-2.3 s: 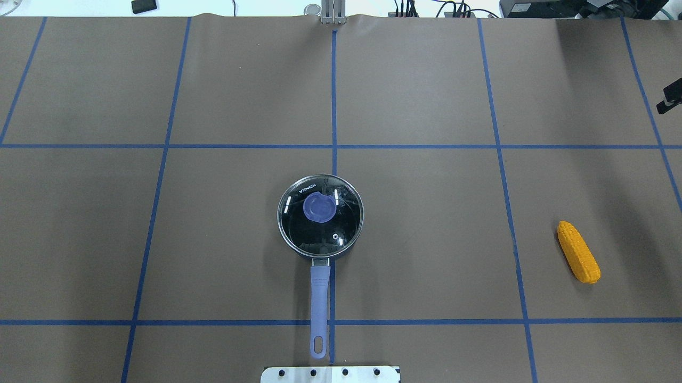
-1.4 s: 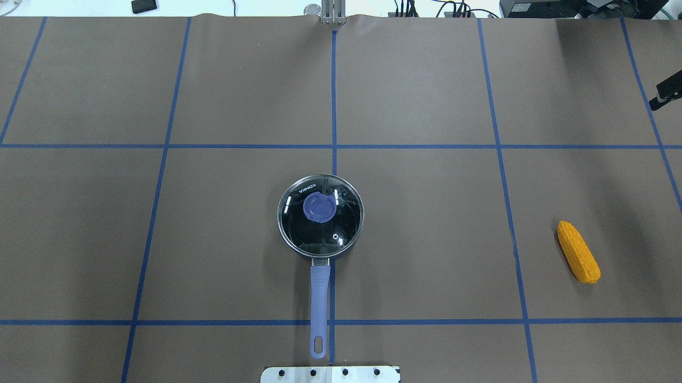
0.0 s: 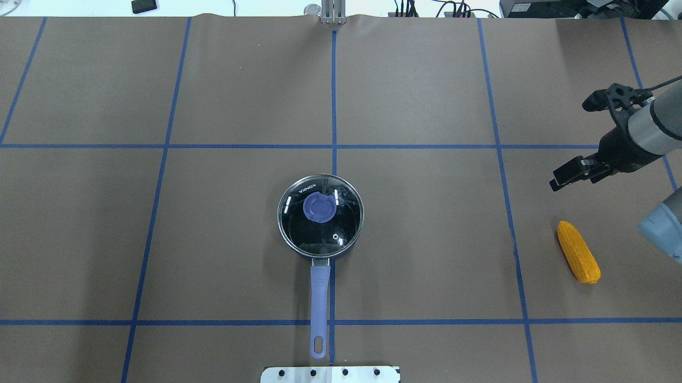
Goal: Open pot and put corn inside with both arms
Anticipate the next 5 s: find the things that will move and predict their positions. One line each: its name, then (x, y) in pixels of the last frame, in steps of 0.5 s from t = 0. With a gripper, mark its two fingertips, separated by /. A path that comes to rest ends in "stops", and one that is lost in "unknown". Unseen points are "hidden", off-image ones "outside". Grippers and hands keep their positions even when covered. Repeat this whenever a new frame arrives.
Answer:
yellow corn cob: (579, 252) (579, 252) (579, 252) (579, 252) (579, 252) (577, 252) (566, 241) (551, 201) (539, 173) (531, 164) (527, 163)
robot's left gripper: outside outside outside outside outside outside outside outside (82, 163)/(126, 145) (177, 195)/(224, 175) (237, 209)/(283, 192)
robot's right gripper: (553, 186)/(589, 178) (550, 206)/(586, 197) (554, 231)/(589, 221) (555, 248)/(590, 236) (562, 254)/(590, 244) (566, 254)/(580, 249) (555, 247)/(568, 242) (538, 198)/(551, 195) (525, 173)/(539, 170) (517, 163)/(531, 160) (514, 165)/(527, 162)

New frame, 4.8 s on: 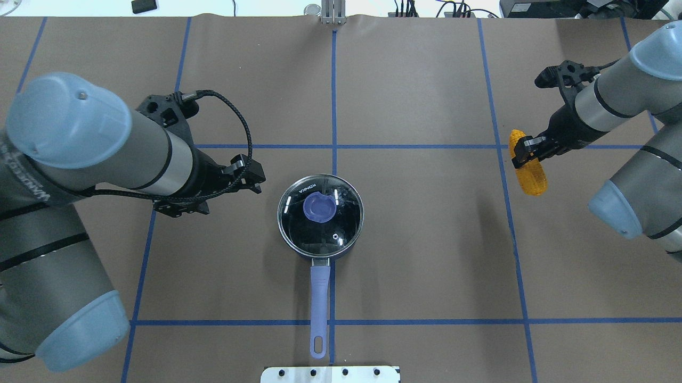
yellow corn cob: (527, 163) (526, 163) (525, 163) (525, 163) (525, 163) (525, 163) (524, 162) (524, 162) (510, 155) (483, 149) (436, 154)
glass lid with blue knob: (320, 216) (320, 216) (320, 216) (320, 216) (320, 216) (320, 216) (320, 216) (320, 216) (304, 220) (270, 222) (215, 216)
robot's left gripper: (211, 206)/(258, 188) (265, 204)/(310, 188) (289, 197)/(334, 182) (295, 202)/(339, 190) (301, 213)/(344, 202) (302, 216)/(342, 207) (306, 216)/(338, 209) (307, 216)/(337, 210) (298, 218)/(330, 212) (259, 222)/(291, 218) (199, 218)/(231, 217)
robot's right gripper: (515, 164)/(529, 162) (513, 165)/(527, 162) (513, 164)/(527, 161) (513, 164)/(527, 162) (513, 164)/(527, 162) (513, 164)/(527, 162) (512, 164)/(526, 161) (512, 163)/(526, 161) (503, 156)/(517, 154) (472, 149)/(487, 147) (425, 149)/(441, 149)

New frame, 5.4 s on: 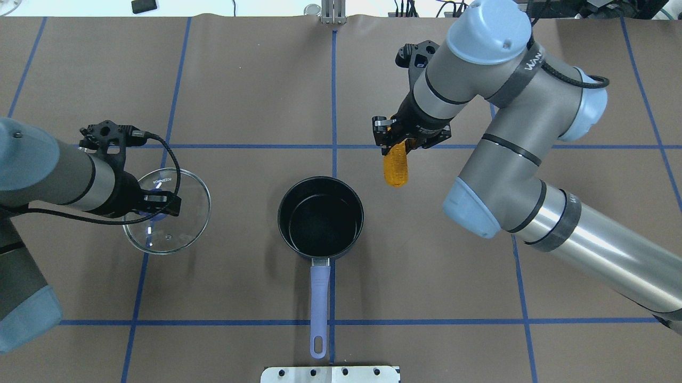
yellow corn cob: (395, 157) (349, 175) (317, 191) (314, 213) (318, 221) (320, 226) stops
glass lid with blue knob: (166, 211) (129, 214) (107, 217) (96, 216) (91, 219) (82, 224) (77, 229) stops
robot's left gripper: (148, 210)/(179, 211) (108, 211)/(137, 214) (86, 214)/(114, 217) (74, 213)/(103, 217) (72, 214)/(100, 218) (60, 222)/(88, 226) (56, 227)/(82, 232) stops
robot's right gripper: (386, 152)/(402, 153) (339, 168)/(356, 169) (308, 184)/(325, 185) (305, 208)/(322, 208) (305, 209)/(329, 208) (308, 174)/(351, 175) (362, 133)/(405, 132) (418, 107)/(459, 104) (445, 97)/(484, 94) stops

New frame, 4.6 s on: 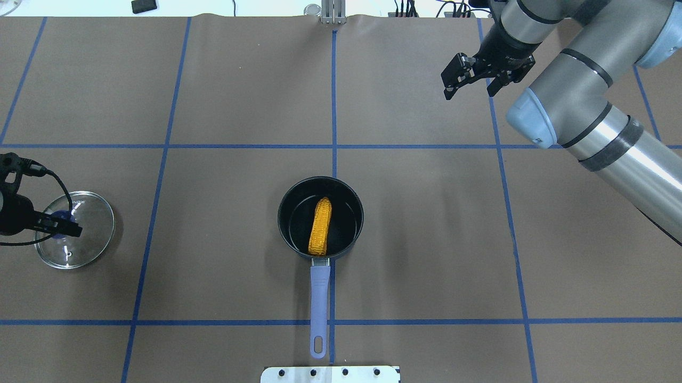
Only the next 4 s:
robot's left gripper: (55, 226)/(80, 231) (56, 225)/(82, 231) (38, 213)/(71, 219) outside outside outside outside outside outside
robot's right gripper: (447, 97)/(487, 94) (448, 97)/(487, 94) (460, 93)/(499, 90) (516, 77)/(554, 73) (581, 80)/(618, 76) (661, 102)/outside outside stops

